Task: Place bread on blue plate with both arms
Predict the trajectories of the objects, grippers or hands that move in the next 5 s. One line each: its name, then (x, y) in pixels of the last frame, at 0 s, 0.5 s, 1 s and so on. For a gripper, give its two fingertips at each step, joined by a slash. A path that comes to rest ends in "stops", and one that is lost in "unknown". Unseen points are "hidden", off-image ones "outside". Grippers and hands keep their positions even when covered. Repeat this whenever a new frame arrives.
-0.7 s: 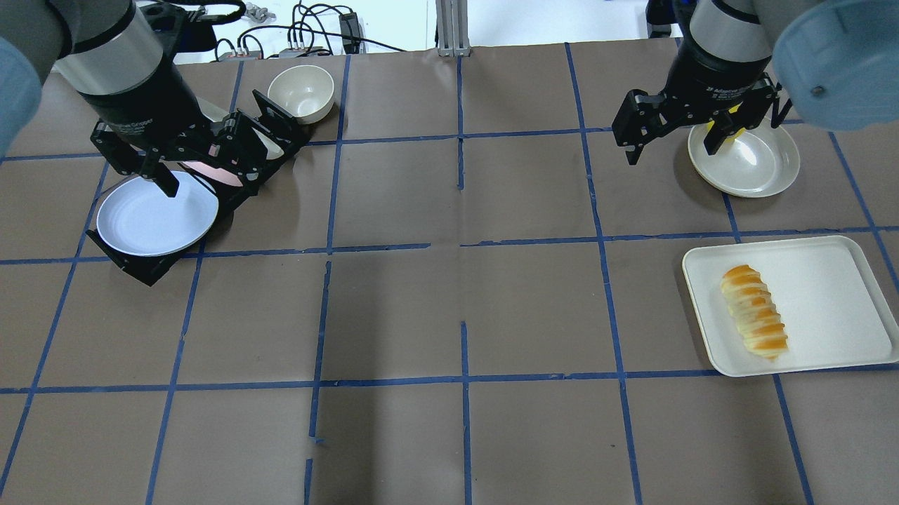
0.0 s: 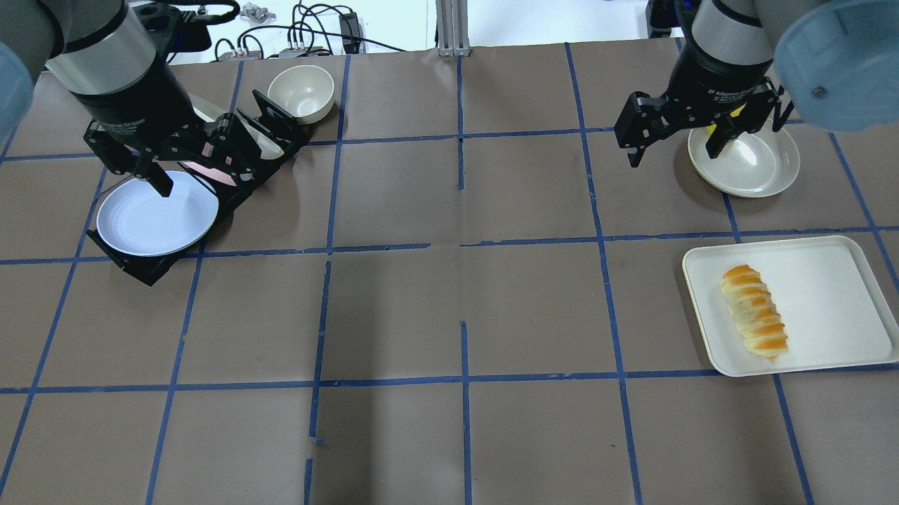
blue plate: (157, 213) (157, 213) (157, 213) (157, 213) (157, 213) (157, 213) (153, 211) (134, 208) (155, 232) (247, 247) (366, 241)
golden bread roll: (754, 311) (754, 311) (754, 311) (754, 311) (754, 311) (751, 311) (751, 309) (761, 296) (774, 259) (751, 208) (701, 176)
robot's left gripper: (172, 191)/(245, 190) (79, 191)/(146, 188) (6, 192)/(61, 187) (50, 190)/(89, 184) (89, 207)/(122, 201) (111, 215)/(131, 210) (113, 206)/(116, 205) (86, 197)/(89, 196) (81, 223)/(84, 222) (193, 240)/(197, 240) (317, 226)/(321, 226)
robot's right gripper: (635, 161)/(707, 154) (691, 197)/(750, 185) (722, 274)/(774, 265) (730, 296)/(778, 289) (731, 305)/(777, 299) (725, 315)/(769, 309) (738, 311)/(752, 309) (753, 295)/(762, 293) (771, 267)/(779, 266) (742, 208)/(750, 206) (692, 177)/(700, 174)

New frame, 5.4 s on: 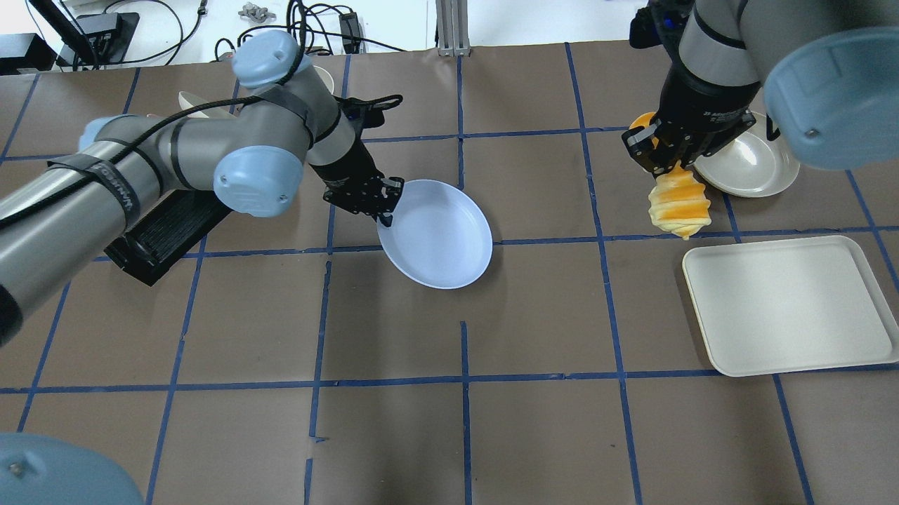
blue plate: (435, 234) (460, 243) stops
golden bread roll: (670, 175) (645, 178) (580, 190) (515, 201) (473, 208) (460, 224) (458, 236) (441, 246) stops
robot's left gripper: (381, 222)/(385, 221) (402, 219)/(408, 219) (309, 187)/(356, 180) (199, 191)/(266, 186) (177, 191)/(250, 185) (192, 194)/(264, 186) (190, 191)/(261, 183) (188, 188)/(260, 180) (175, 188)/(249, 182) stops
robot's right gripper: (660, 179)/(669, 176) (638, 180)/(646, 178) (574, 179)/(581, 178) (507, 194)/(514, 193) (462, 207)/(468, 206) (456, 222)/(462, 221) (447, 240)/(463, 236) (430, 241)/(477, 229) (465, 202)/(517, 192) (568, 142)/(627, 136) (613, 174)/(680, 167)

